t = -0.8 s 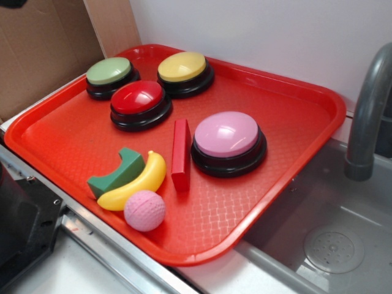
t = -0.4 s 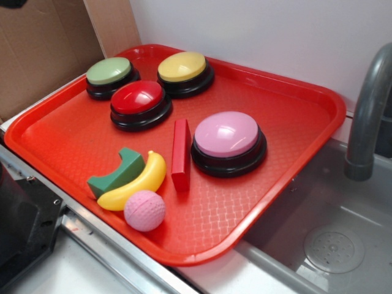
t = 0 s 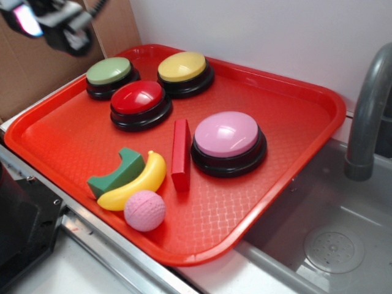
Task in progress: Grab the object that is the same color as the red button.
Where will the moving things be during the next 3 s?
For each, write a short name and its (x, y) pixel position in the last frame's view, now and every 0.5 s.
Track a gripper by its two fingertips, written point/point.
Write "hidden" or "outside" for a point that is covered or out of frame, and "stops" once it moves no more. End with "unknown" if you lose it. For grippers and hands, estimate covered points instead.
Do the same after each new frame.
red rectangular block: (181, 154) (181, 154) (181, 154) (181, 154) (176, 154) (169, 152) (162, 150)
yellow toy banana: (137, 185) (137, 185) (137, 185) (137, 185) (127, 185) (113, 185) (102, 184)
green arch block: (118, 175) (118, 175) (118, 175) (118, 175) (114, 172) (109, 168) (103, 165)
robot's right gripper: (43, 34)/(77, 47) (122, 89)/(155, 105) (156, 133)/(190, 153) (172, 149)/(205, 171) (169, 158)/(203, 179) (149, 161)/(176, 176) (146, 152)/(165, 162)

